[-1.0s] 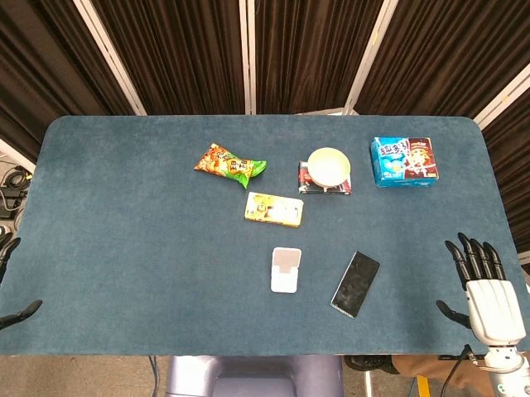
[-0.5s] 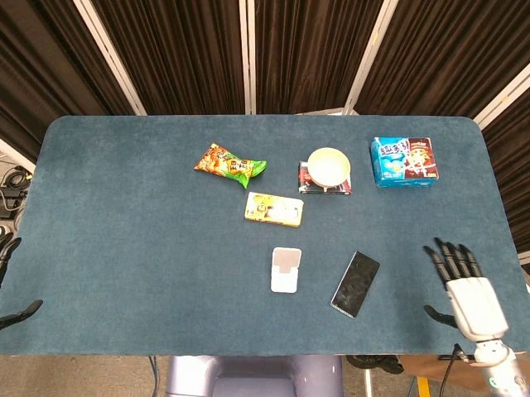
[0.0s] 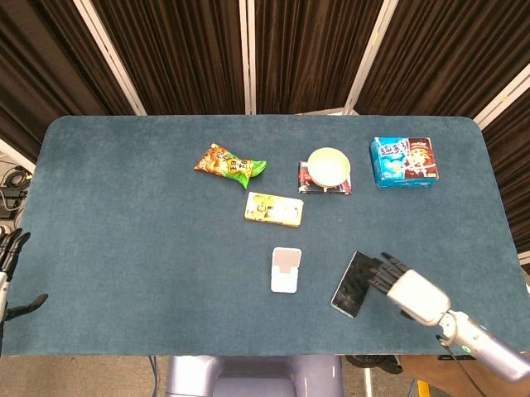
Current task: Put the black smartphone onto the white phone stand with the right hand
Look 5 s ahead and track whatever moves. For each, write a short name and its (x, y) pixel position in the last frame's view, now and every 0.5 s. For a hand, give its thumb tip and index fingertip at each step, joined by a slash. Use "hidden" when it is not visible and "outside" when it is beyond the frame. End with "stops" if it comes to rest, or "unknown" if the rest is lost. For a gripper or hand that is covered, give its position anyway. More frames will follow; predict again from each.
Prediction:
black smartphone: (355, 285) (355, 285) (355, 285) (355, 285) (358, 275) (365, 252) (347, 232) (316, 228) (296, 245) (291, 247) (291, 248)
left robot hand: (47, 294)/(30, 233) (50, 291)/(34, 231) (51, 290)/(36, 230) (52, 290)/(37, 230) (53, 290)/(39, 230) (52, 290)/(38, 229) (49, 288)/(32, 228) (46, 285)/(27, 225) (45, 284)/(26, 223) stops
right robot hand: (402, 312)/(369, 281) (373, 302)/(343, 281) (361, 296)/(328, 279) (363, 296)/(329, 282) (366, 286)/(336, 278) (373, 262)/(343, 259) (357, 244)/(333, 237) (330, 237)/(305, 229) (312, 249)/(287, 243) (307, 251)/(281, 246) (307, 253)/(281, 246)

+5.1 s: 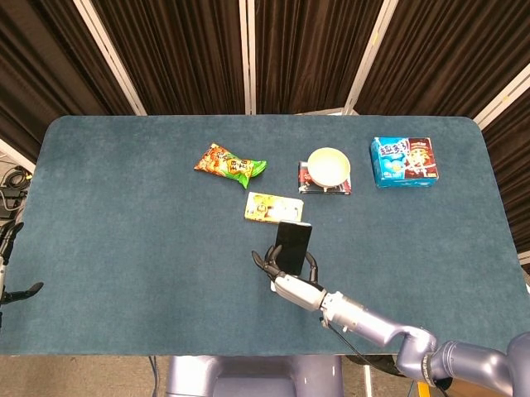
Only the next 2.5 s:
right robot hand: (306, 253)/(281, 246) (305, 257)/(279, 251) (306, 254)/(279, 248) (307, 258)/(265, 254) (313, 257)/(261, 254) (320, 256)/(272, 249)

